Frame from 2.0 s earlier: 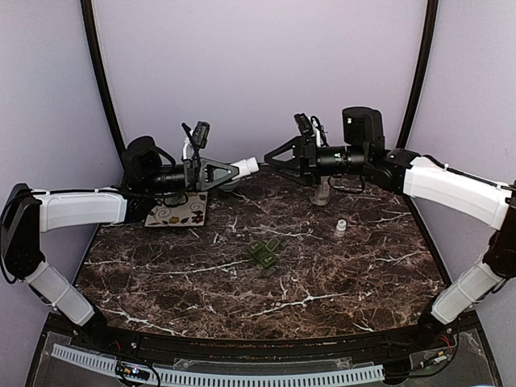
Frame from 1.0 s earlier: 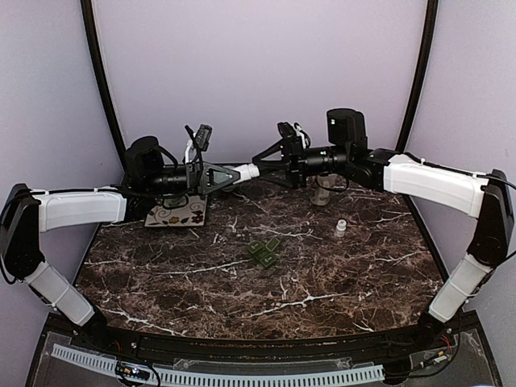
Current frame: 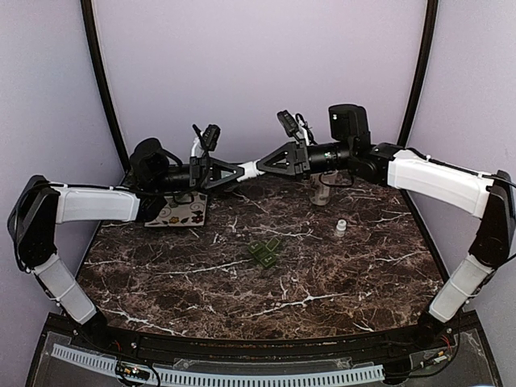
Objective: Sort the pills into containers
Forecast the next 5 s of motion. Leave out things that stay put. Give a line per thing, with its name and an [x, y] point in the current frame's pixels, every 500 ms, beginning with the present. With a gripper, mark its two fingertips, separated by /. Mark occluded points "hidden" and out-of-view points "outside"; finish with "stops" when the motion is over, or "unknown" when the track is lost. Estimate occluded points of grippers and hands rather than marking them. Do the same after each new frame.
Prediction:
white bottle cap: [260, 168] [262, 164] [261, 162] [261, 157] [262, 159] [263, 161] [264, 163] stops
robot's right gripper: [258, 167]/[260, 169] [262, 166]/[264, 163] [262, 165]/[264, 161] [263, 165]/[267, 160] [273, 165]/[277, 163] [271, 151]/[276, 162] [268, 149]/[271, 163] [266, 152]/[270, 167] [261, 155]/[264, 168] [261, 158]/[263, 164] [264, 165]/[266, 164]

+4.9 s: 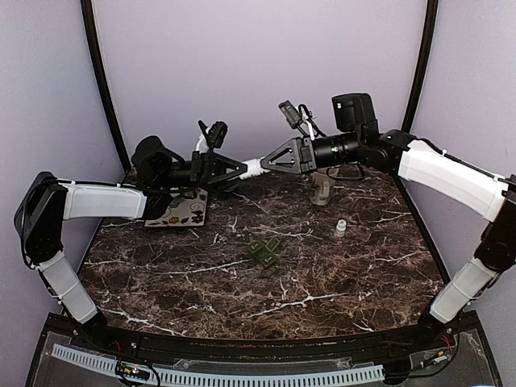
white pill bottle: [254, 168] [249, 166] [244, 202] [239, 236] [243, 248] [248, 247] [252, 247] [252, 250] [254, 251] [254, 253] [254, 247]
white bottle cap: [264, 165] [271, 164] [287, 168] [297, 175] [303, 180] [305, 181] [305, 182] [304, 182] stops
robot's left gripper: [249, 172]/[245, 168] [245, 172]/[240, 168] [236, 207]/[233, 204] [235, 240]/[233, 238] [238, 253]/[238, 250] [244, 250]/[244, 248] [246, 251]/[248, 249] [246, 254]/[249, 252] [248, 254]/[251, 252] [247, 257]/[251, 255] [248, 251]/[251, 249]
robot's right gripper: [263, 164]/[265, 164] [267, 168]/[270, 165] [283, 169]/[287, 167] [292, 176]/[296, 174] [298, 182]/[302, 180] [299, 184]/[304, 182] [299, 184]/[304, 182] [298, 185]/[303, 183] stops

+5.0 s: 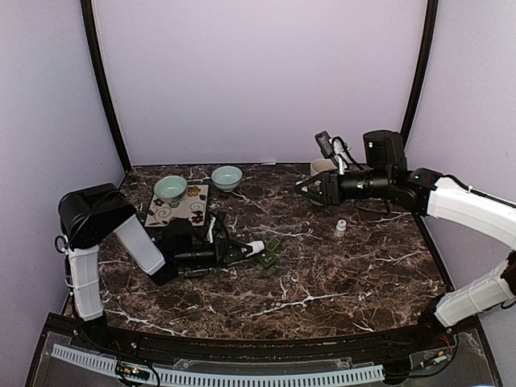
white pill bottle: [254, 248] [252, 232] [249, 188] [244, 169] [244, 165] [244, 163] [245, 162] [246, 163] [246, 161] [249, 158] [254, 151]
white bottle cap: [302, 185] [298, 182] [287, 160] [273, 157] [268, 157] [263, 156] [261, 157] [259, 157] [259, 155] [261, 154] [264, 146]
robot's left gripper: [248, 251]/[251, 249] [247, 235]/[248, 234] [245, 192]/[243, 191] [240, 173]/[236, 172] [239, 169]/[235, 167] [240, 168]/[236, 166] [242, 168]/[237, 166] [243, 169]/[238, 166] [244, 166]/[239, 164] [249, 164]/[243, 162] [253, 154]/[251, 155]
robot's right gripper: [297, 188]/[301, 187] [292, 185]/[296, 184] [282, 162]/[285, 161] [268, 161]/[270, 159] [262, 164]/[264, 162] [259, 161]/[261, 159] [258, 162]/[260, 160] [255, 159]/[257, 157] [255, 157]/[257, 155] [256, 156]/[259, 154] [258, 146]/[262, 149]

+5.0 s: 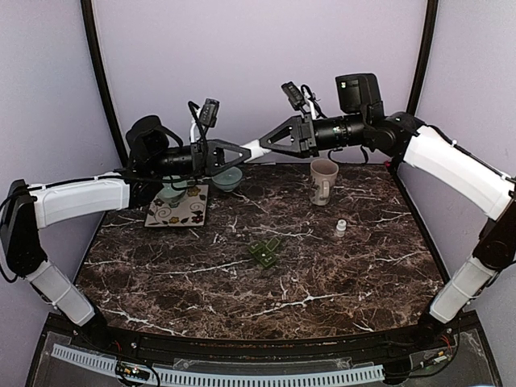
white pill bottle: [255, 150] [257, 149] [256, 154] hidden hidden hidden [245, 179] [246, 168] [245, 167] [243, 164] [242, 161]
white bottle cap: [264, 145] [265, 143] [264, 146] hidden hidden hidden [251, 169] [253, 159] [252, 157] [251, 154] [249, 151]
robot's left gripper: [253, 154]/[251, 155] [254, 154]/[259, 160] [251, 155]/[261, 165] [250, 152]/[260, 162] [259, 153]/[279, 176] [236, 151]/[261, 174] [205, 146]/[226, 159] [219, 158]/[219, 152] [234, 162]/[224, 153] [237, 167]/[228, 157] [239, 169]/[232, 160]
robot's right gripper: [258, 146]/[262, 148] [259, 143]/[263, 148] [258, 145]/[262, 151] [255, 143]/[259, 149] [242, 169]/[247, 175] [243, 171]/[248, 177] [247, 166]/[252, 171] [249, 155]/[253, 158] [249, 153]/[252, 157] [248, 147]/[251, 151] [244, 148]/[247, 152]

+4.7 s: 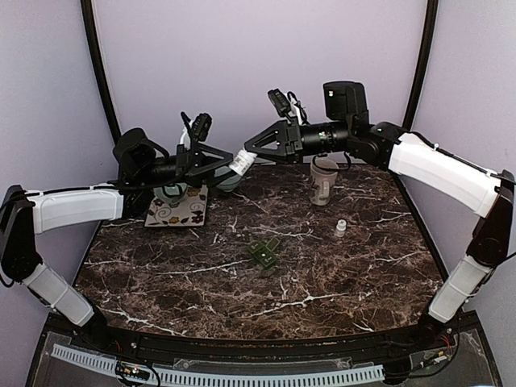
white pill bottle: [243, 161] [241, 161] [241, 160] [244, 154] [244, 155] [244, 152] hidden hidden hidden [353, 198] hidden
robot's left gripper: [239, 168]/[231, 158] [239, 169]/[233, 161] [239, 167]/[233, 162] [239, 154]/[237, 151] [240, 158]/[246, 160] [238, 153]/[249, 160] [244, 145]/[256, 154] [253, 144]/[261, 150] [190, 120]/[210, 124] [212, 163]/[227, 164] [226, 210]/[239, 210]
robot's right gripper: [247, 147]/[249, 151] [244, 148]/[246, 152] [243, 147]/[245, 151] [244, 137]/[247, 141] [244, 143]/[248, 147] [244, 141]/[248, 145] [244, 140]/[249, 144] [241, 160]/[247, 164] [277, 166]/[285, 167] [351, 184]/[360, 184] [366, 207]/[375, 208]

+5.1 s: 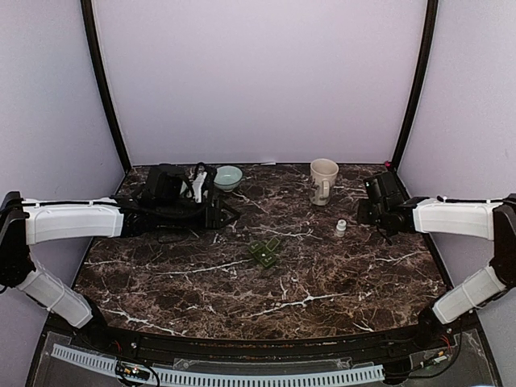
robot's left gripper: [226, 216]/[239, 215] [226, 221]/[238, 220] [226, 221]/[238, 220] [225, 220]/[238, 220] [225, 220]/[238, 220] [225, 221]/[238, 220] [223, 230]/[235, 229] [224, 240]/[235, 239] [229, 250]/[237, 249] [238, 251]/[240, 251] [243, 252]/[244, 252]
robot's right gripper: [366, 208]/[374, 209] [362, 211]/[370, 212] [357, 214]/[365, 215] [357, 215]/[364, 216] [355, 216]/[364, 217] [354, 214]/[366, 216] [350, 204]/[362, 205] [317, 206]/[327, 206] [296, 227]/[298, 227] [288, 236]/[288, 236] [282, 238]/[282, 238]

